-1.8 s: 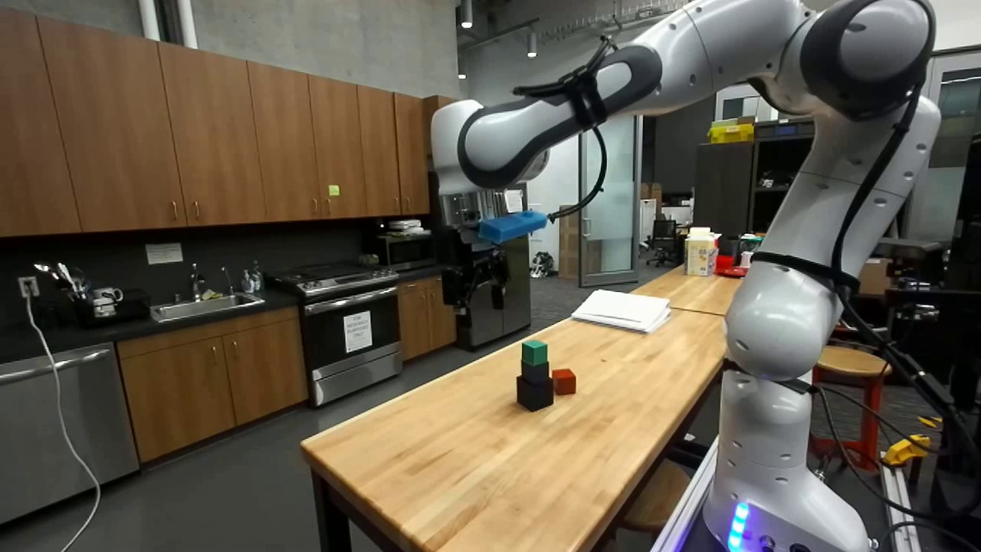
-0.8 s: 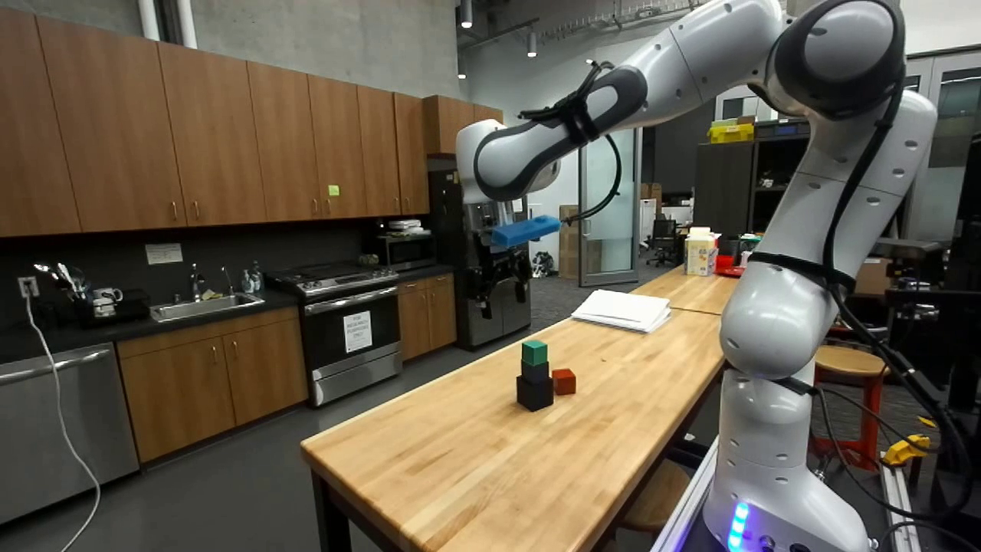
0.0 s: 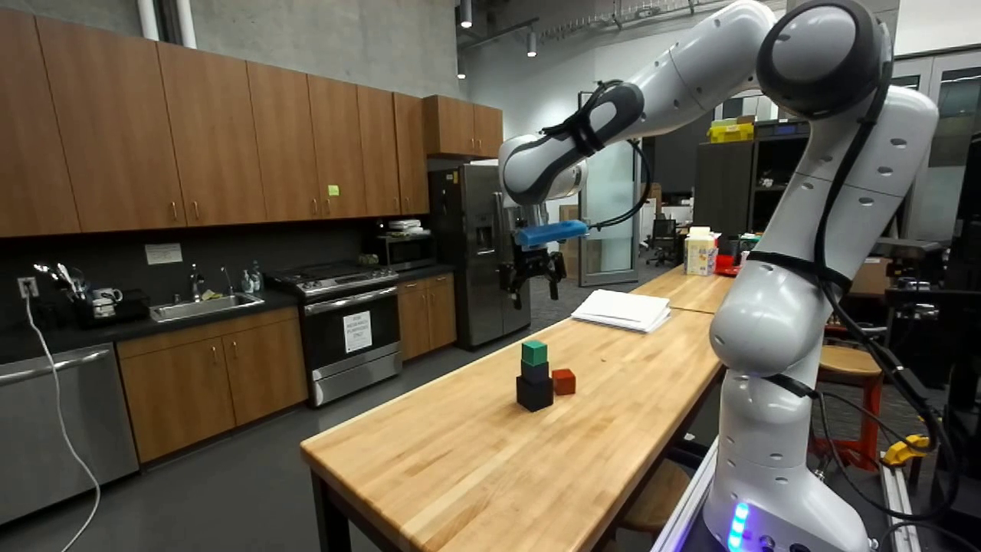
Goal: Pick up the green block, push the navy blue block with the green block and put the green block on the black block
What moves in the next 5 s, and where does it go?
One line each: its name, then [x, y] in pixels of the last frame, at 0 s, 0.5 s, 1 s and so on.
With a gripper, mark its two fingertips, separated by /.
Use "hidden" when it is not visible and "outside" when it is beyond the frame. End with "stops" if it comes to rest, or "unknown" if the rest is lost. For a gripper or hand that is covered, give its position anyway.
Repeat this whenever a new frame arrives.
green block: [535, 353] [535, 353] [535, 353] [535, 353] [535, 353] [535, 353] [535, 352] [535, 351] [535, 350] [539, 338] [552, 334]
gripper: [553, 301]/[520, 311] [558, 299]/[524, 308] [557, 301]/[523, 309] [559, 310]/[527, 318] [561, 322]/[532, 331] [559, 334]/[531, 343] [554, 340]/[527, 350] [548, 345]/[525, 354] [541, 346]/[526, 352] [546, 335]/[532, 340] [559, 331]/[545, 336]

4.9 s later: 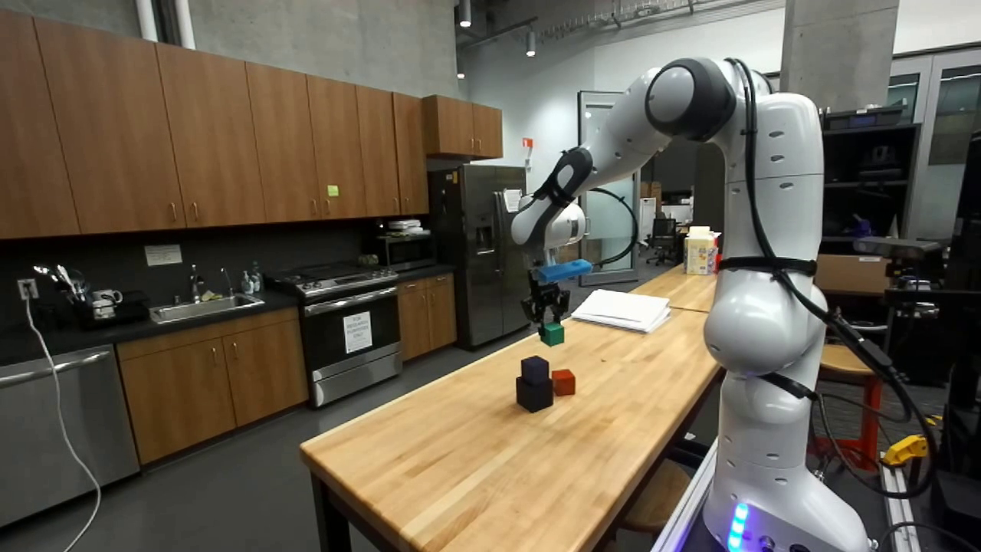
green block: [552, 333] [555, 340] [554, 348] [545, 356] [534, 362] [532, 368] stops
navy blue block: [535, 370] [535, 370] [534, 370] [530, 372] [517, 390] [506, 424] stops
gripper: [558, 331]/[544, 336] [562, 337]/[547, 342] [562, 346]/[548, 351] [551, 352]/[538, 358] [537, 358]/[524, 365] [537, 364]/[524, 371] stops

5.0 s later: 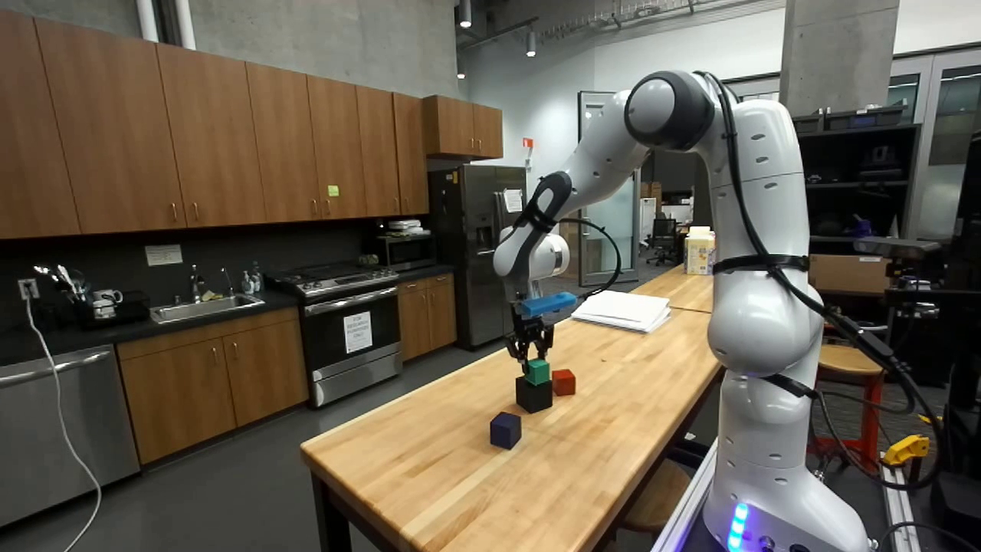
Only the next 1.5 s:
gripper: [542, 368]/[528, 373] [540, 367]/[526, 372] [540, 363]/[520, 370] [538, 346]/[511, 355]

